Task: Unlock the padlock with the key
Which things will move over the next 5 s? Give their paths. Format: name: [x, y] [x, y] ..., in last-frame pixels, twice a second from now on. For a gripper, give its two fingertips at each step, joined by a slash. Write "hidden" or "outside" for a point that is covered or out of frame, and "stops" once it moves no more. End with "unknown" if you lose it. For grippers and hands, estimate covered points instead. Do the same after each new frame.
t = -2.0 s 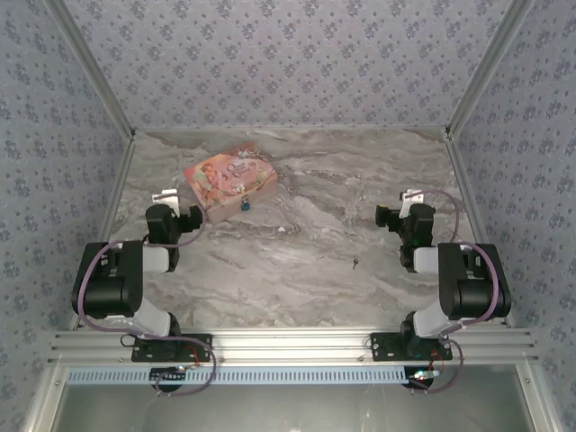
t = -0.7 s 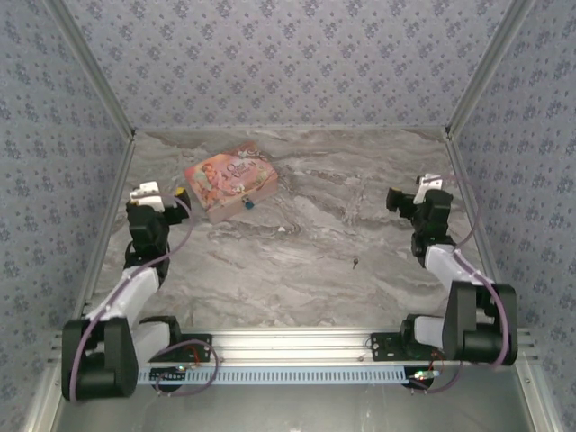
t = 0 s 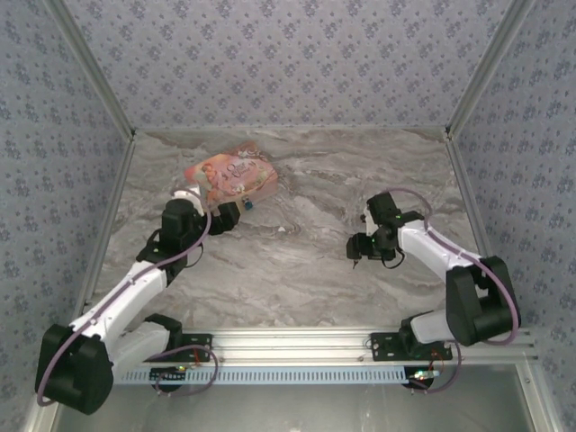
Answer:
small metal key: [356, 263] [356, 263] [355, 263] [353, 259] [344, 228] [332, 195] [315, 182] [307, 180] [311, 179] stops
robot's left gripper: [206, 211]/[233, 205] [212, 206]/[240, 201] [208, 208]/[237, 202] [207, 207]/[236, 202] [246, 204]/[266, 193] [283, 189]/[286, 169] [309, 184]/[304, 165] [313, 181]/[307, 162] [312, 179]/[307, 163] [311, 177]/[307, 166] [311, 181]/[308, 168]
robot's right gripper: [351, 254]/[370, 255] [351, 258]/[362, 258] [356, 259]/[359, 259] [353, 256]/[353, 257] [344, 224]/[345, 225] [334, 181]/[335, 181] [316, 178]/[317, 178] [310, 180]/[310, 181] [315, 179]/[315, 179] [319, 182]/[319, 182] [320, 182]/[320, 183]

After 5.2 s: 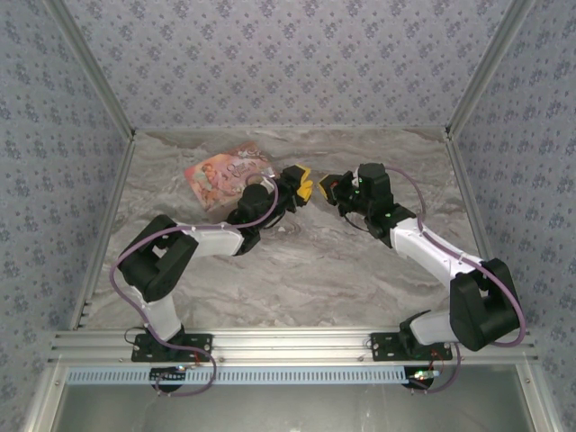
small metal key: [312, 178] [313, 180] [308, 181] [288, 178] [281, 188] [280, 190] [278, 192] [277, 193] [278, 194] [291, 196] [317, 203]
robot's left gripper: [311, 182]/[308, 170] [311, 179]/[310, 177] [307, 180]/[307, 180] [284, 173]/[284, 173] [278, 186]/[279, 186] [279, 188]/[279, 187] [278, 187]/[278, 186] [278, 188]/[278, 188] [277, 187]/[277, 187] [239, 177]/[258, 166] [241, 169]/[264, 164]
robot's right gripper: [320, 183]/[320, 183] [320, 183]/[320, 183] [321, 179]/[325, 187] [320, 197]/[336, 186] [285, 215]/[294, 196] [278, 203]/[283, 193] [277, 200]/[280, 195] [278, 199]/[280, 197] [277, 198]/[277, 197] [295, 197]/[295, 197] [320, 207]/[320, 207]

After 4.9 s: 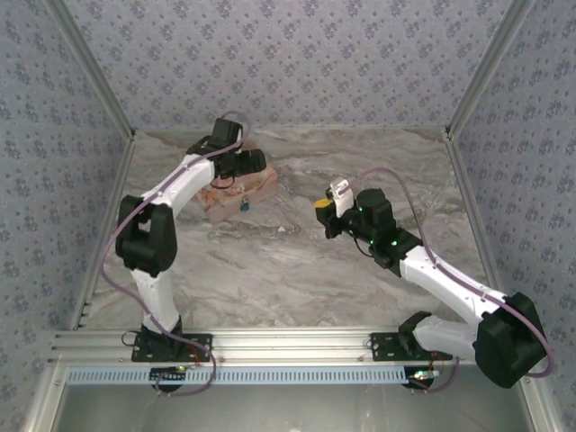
pink box: [231, 182] [233, 182] [250, 188] [279, 196] stops
blue padlock: [245, 205] [245, 206] [254, 212] [269, 224] [272, 227] hidden hidden hidden hidden hidden hidden
small metal key: [313, 203] [332, 204] [354, 205] [361, 207] [346, 214] [319, 224] [301, 204] [294, 199] stops
robot's left gripper: [237, 170]/[260, 164] [251, 162]/[275, 160] [269, 179]/[293, 181] [301, 195]/[323, 199] [280, 190]/[302, 194] [254, 228]/[272, 229] [262, 226]/[278, 228] [267, 229]/[280, 231] [271, 230]/[281, 231] [272, 229]/[279, 229] [273, 227]/[279, 226]
robot's right gripper: [315, 205]/[316, 205] [332, 207]/[333, 207] [358, 206]/[359, 206] [364, 209]/[365, 209] [347, 218]/[347, 217] [321, 227]/[321, 227] [298, 199]/[298, 199] [297, 204]/[297, 204] stops

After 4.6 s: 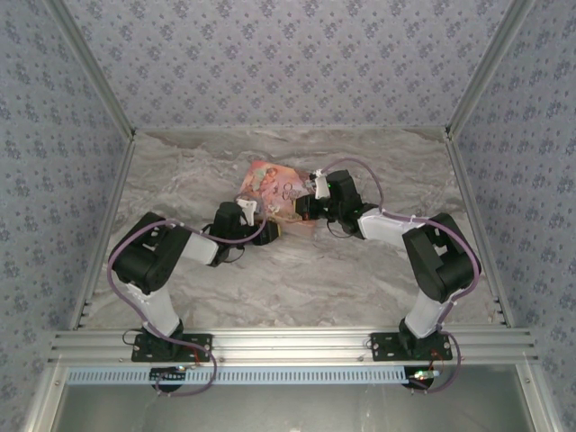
small metal key: [292, 200] [294, 201] [296, 202] [300, 231] [296, 237] [291, 229] [289, 228] [288, 227] [291, 224] [299, 219] [308, 214]
robot's left gripper: [272, 229]/[279, 228] [274, 226]/[279, 226] [276, 227]/[280, 226] [281, 226]/[284, 224] [283, 223]/[286, 221] [282, 226]/[285, 223] [282, 225]/[285, 223] [282, 225]/[285, 223] [283, 222]/[286, 219] [288, 223]/[291, 221] [285, 220]/[290, 216]
robot's right gripper: [294, 205]/[295, 205] [294, 205]/[294, 205] [299, 205]/[300, 205] [303, 244]/[303, 244] [299, 241]/[300, 240] [295, 232]/[296, 232] [293, 232]/[294, 231] [292, 232]/[292, 231] [294, 227]/[294, 227] [297, 222]/[297, 222] [296, 217]/[296, 217]

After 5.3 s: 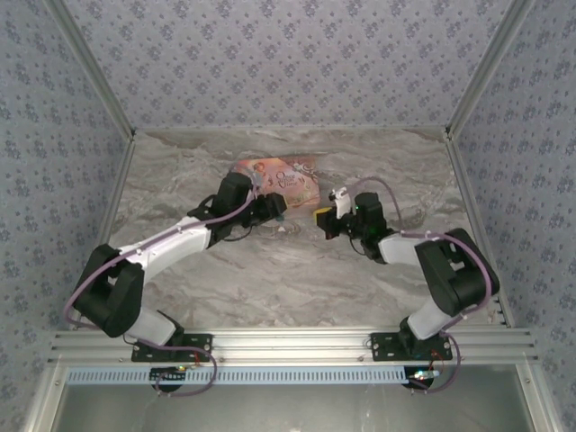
blue padlock: [280, 215] [279, 215] [277, 219] [273, 228] hidden hidden hidden hidden hidden hidden hidden
small metal key: [313, 212] hidden hidden hidden [307, 209] [302, 204] stops
robot's left gripper: [275, 210]/[285, 205] [303, 182]/[317, 178] [309, 194]/[323, 191] [302, 212]/[318, 211] [262, 224]/[284, 225] [260, 235]/[280, 236] [266, 234]/[282, 237] [269, 234]/[281, 237] [271, 232]/[282, 235] stops
robot's right gripper: [314, 214]/[315, 214] [352, 211]/[352, 210] [356, 217]/[357, 217] [346, 215]/[347, 215] [313, 215]/[313, 215] [303, 207]/[303, 207] stops

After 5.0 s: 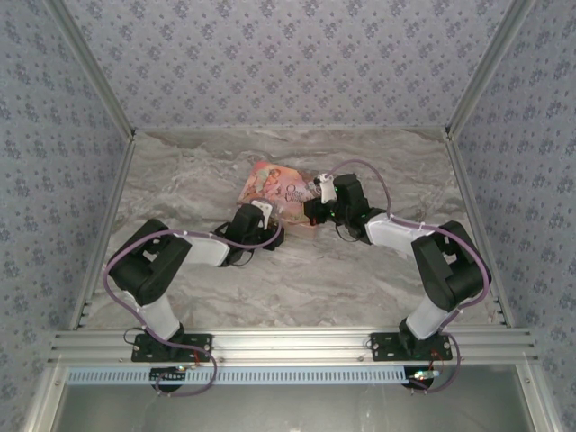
pink box: [284, 200] [290, 199] [292, 199] [292, 198] [295, 199] [296, 200] [295, 199] [295, 199] [294, 199] [292, 196] [288, 192]
small metal key: [301, 202] [311, 212] [308, 225] [302, 238] [299, 236] [296, 232] [297, 230] [297, 230] [297, 228] [296, 224] [295, 217]
robot's left gripper: [275, 230]/[282, 232] [277, 230]/[283, 230] [286, 226]/[291, 225] [288, 227]/[292, 226] [289, 228]/[294, 227] [290, 228]/[294, 226] [290, 228]/[295, 226] [291, 228]/[295, 226] [291, 227]/[296, 225] [291, 226]/[296, 224] [292, 219]/[296, 216]
robot's right gripper: [303, 206]/[304, 206] [312, 213]/[312, 213] [314, 247]/[314, 247] [306, 246]/[306, 246] [303, 239]/[303, 238] [301, 235]/[301, 235] [300, 234]/[301, 233] [300, 233]/[300, 233] [300, 230]/[301, 230] [299, 228]/[299, 228] [296, 219]/[296, 218]

